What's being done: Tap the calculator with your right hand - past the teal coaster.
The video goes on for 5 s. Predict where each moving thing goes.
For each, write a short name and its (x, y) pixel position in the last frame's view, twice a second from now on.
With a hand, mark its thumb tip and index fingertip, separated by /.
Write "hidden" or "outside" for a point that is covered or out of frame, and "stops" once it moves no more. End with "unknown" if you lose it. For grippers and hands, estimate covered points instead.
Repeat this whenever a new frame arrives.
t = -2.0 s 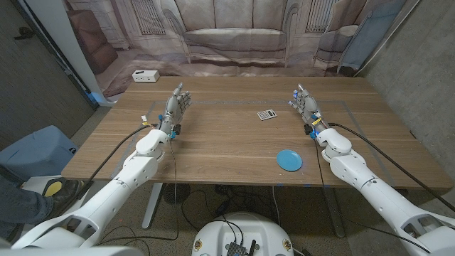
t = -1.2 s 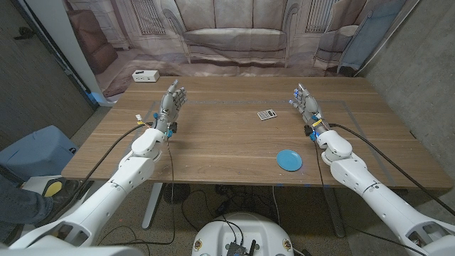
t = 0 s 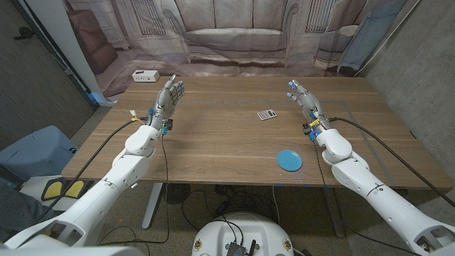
right robot hand: (294, 80)/(290, 84) (287, 81)/(288, 81) (282, 82)/(286, 81) (276, 84)/(282, 80) (270, 86)/(277, 81) (267, 88)/(274, 81) (265, 90)/(272, 83) (263, 92)/(270, 86) (263, 94)/(267, 88) (261, 98)/(266, 92) (261, 100)/(265, 95)

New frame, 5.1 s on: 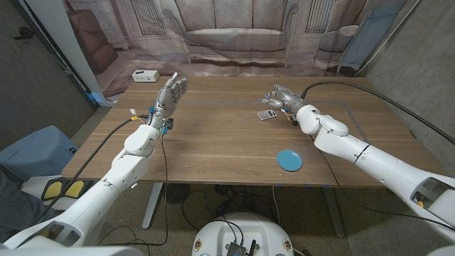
right robot hand: (262, 101)/(265, 96) (261, 104)/(266, 99) (260, 106)/(264, 101) (259, 108)/(264, 103) (258, 110)/(264, 106) (257, 112)/(264, 108) (257, 113)/(263, 110) stops

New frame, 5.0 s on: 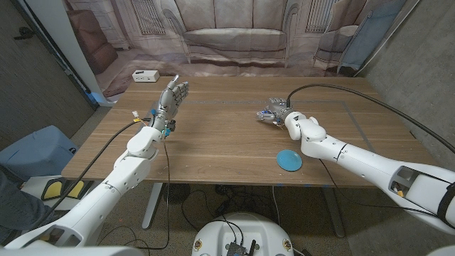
right robot hand: (257, 114)/(263, 112) (257, 114)/(263, 112) (257, 114)/(264, 112) (257, 113)/(264, 109) (258, 110)/(264, 103) (259, 109)/(264, 97) (259, 106)/(267, 92) (258, 100)/(267, 88) (257, 95)/(268, 83) (259, 89)/(269, 80) (266, 84)/(273, 77)

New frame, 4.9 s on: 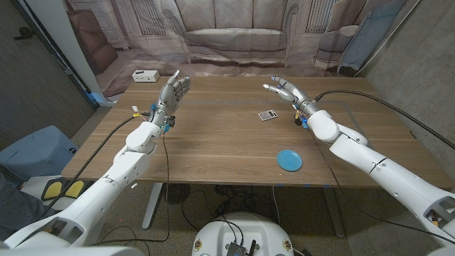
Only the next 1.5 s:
right robot hand: (263, 85)/(272, 78) (276, 78)/(279, 76) (288, 75)/(287, 77) (299, 73)/(294, 78)

